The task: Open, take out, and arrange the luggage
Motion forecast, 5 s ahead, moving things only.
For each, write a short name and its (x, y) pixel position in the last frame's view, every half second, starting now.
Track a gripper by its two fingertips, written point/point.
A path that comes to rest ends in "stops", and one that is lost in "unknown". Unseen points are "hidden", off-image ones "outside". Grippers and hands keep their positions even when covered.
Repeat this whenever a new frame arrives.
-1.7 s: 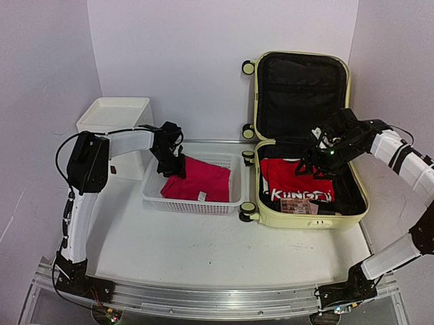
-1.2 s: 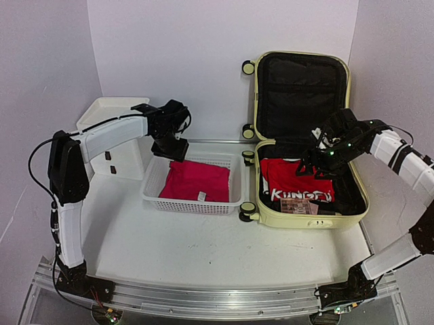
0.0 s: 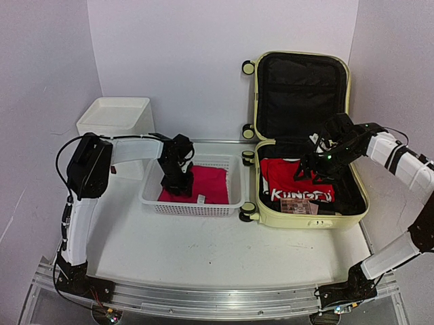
robot's left gripper: (180, 196)/(191, 197) (183, 182)/(199, 183) (179, 153)/(196, 153) (179, 166)/(196, 166) (179, 165)/(196, 166) (181, 166)/(198, 166) (184, 166)/(200, 165) (186, 165)/(202, 164) (190, 164)/(205, 161) (196, 167)/(210, 163) (200, 168)/(213, 161)
robot's right gripper: (294, 178)/(313, 182) (290, 184)/(309, 187) (267, 179)/(284, 179) (263, 174)/(277, 173) (269, 173)/(275, 172) (267, 172)/(277, 172) (269, 171)/(276, 172) (276, 169)/(276, 170) (276, 168)/(277, 168) (280, 161)/(281, 161) (281, 158)/(281, 158)

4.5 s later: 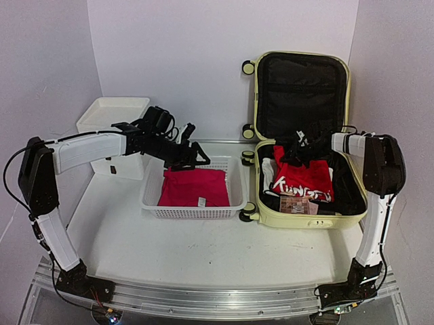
red Kungfu shirt: (301, 176) (301, 175) (301, 173) (287, 169) (267, 163) (245, 159) (225, 169) (205, 181) (193, 186) stops
robot's left gripper: (196, 167)/(210, 163) (200, 168)/(213, 161) (202, 170)/(215, 163) (203, 170)/(215, 163) (198, 176)/(211, 169) (183, 167)/(196, 161) (164, 173)/(176, 165) (151, 172)/(164, 164) (148, 172)/(161, 164) (156, 183)/(169, 176) (171, 182)/(184, 178)
robot's right gripper: (280, 161)/(281, 161) (281, 158)/(281, 158) (283, 155)/(283, 156) (282, 142)/(282, 143) (258, 142)/(259, 143) (228, 131)/(228, 132) (198, 152)/(198, 153) (172, 171)/(173, 172) (165, 170)/(166, 172) (180, 170)/(194, 178) (206, 183)/(218, 180)

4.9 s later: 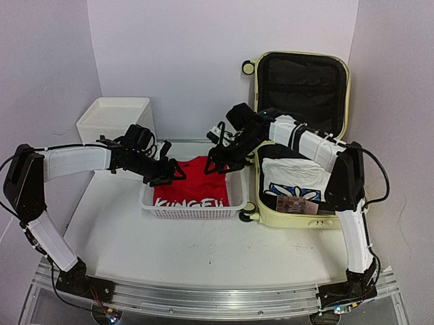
robot's left gripper: (172, 182)/(185, 177) (170, 183)/(183, 179) (169, 184)/(182, 180) (168, 187)/(181, 182) (169, 184)/(182, 180) (169, 185)/(182, 180) (176, 181)/(186, 178) (173, 174)/(181, 172) (171, 180)/(182, 180) (153, 141)/(173, 137) (149, 157)/(165, 149)
robot's right gripper: (205, 174)/(219, 173) (212, 206)/(217, 199) (207, 215)/(207, 205) (206, 213)/(206, 208) (208, 210)/(208, 209) (207, 213)/(207, 213) (208, 205)/(218, 194) (208, 174)/(214, 171) (209, 182)/(219, 177) (247, 159)/(271, 148) (275, 179)/(293, 179)

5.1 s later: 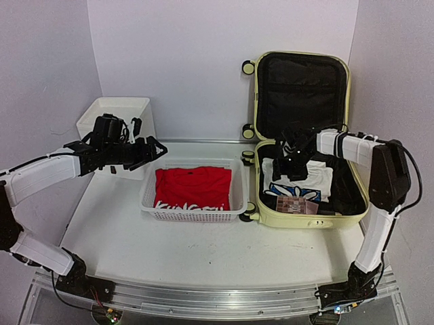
robot's left gripper: (150, 158)/(166, 150) (160, 177)/(180, 174) (152, 174)/(173, 175) (154, 175)/(176, 177) (155, 172)/(176, 176) (154, 173)/(176, 177) (154, 173)/(175, 177) (154, 171)/(175, 175) (155, 171)/(176, 176) stops
robot's right gripper: (273, 179)/(290, 180) (264, 182)/(281, 184) (265, 187)/(282, 189) (265, 184)/(281, 184) (263, 188)/(282, 187) (270, 188)/(275, 187) (273, 187)/(274, 187) (274, 185)/(278, 186) (270, 176)/(283, 178) (266, 171)/(276, 172) (264, 174)/(278, 172)

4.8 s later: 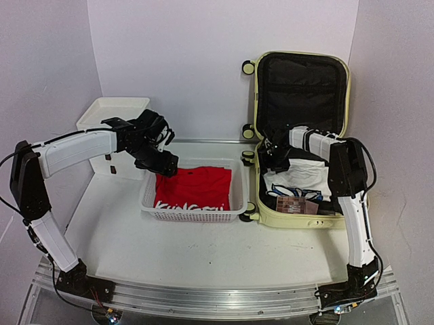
white shirt with blue print: (298, 180) (298, 180) (299, 180) (301, 180) (302, 181) (301, 179) (296, 176) (290, 172) (276, 171) (253, 171) (225, 184)
robot's left gripper: (155, 167)/(176, 173) (155, 168)/(176, 174) (155, 168)/(175, 174) (155, 168)/(176, 174) (155, 168)/(176, 174) (155, 166)/(176, 172) (156, 166)/(177, 172) (156, 166)/(177, 172) (156, 167)/(177, 172) (148, 156)/(170, 161) (132, 145)/(155, 147)
robot's right gripper: (264, 173)/(277, 172) (265, 175)/(275, 173) (270, 175)/(274, 174) (272, 173)/(274, 173) (279, 171)/(281, 172) (280, 168)/(281, 169) (279, 158)/(280, 159) (278, 151)/(279, 153) (262, 149)/(263, 151) (231, 152)/(233, 154) (194, 172)/(195, 173)

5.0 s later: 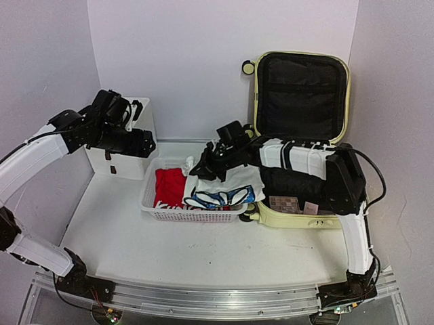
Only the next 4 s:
red Kungfu shirt: (193, 190) (193, 190) (193, 190) hidden hidden hidden (193, 191) (191, 191) (184, 192)
white shirt with blue print: (223, 185) (202, 188) (194, 189) (193, 189) (192, 189) (191, 189) (191, 190) (190, 191) (183, 192)
white plastic basket: (194, 190) (194, 190) (194, 190) (194, 190) (194, 190) (193, 190) (194, 191) (192, 191) (185, 193)
robot's left gripper: (131, 145)/(154, 147) (116, 153)/(138, 156) (112, 158)/(135, 160) (122, 163)/(144, 167) (158, 189)/(168, 191) (159, 205)/(167, 208) (133, 177)/(153, 182) (134, 189)/(147, 192) (121, 191)/(135, 195)
robot's right gripper: (191, 174)/(193, 175) (172, 176)/(174, 178) (165, 178)/(166, 179) (163, 186)/(182, 190) (196, 190)/(210, 192) (208, 211)/(218, 211) (221, 196)/(247, 191) (236, 188)/(262, 184) (230, 181)/(243, 181)

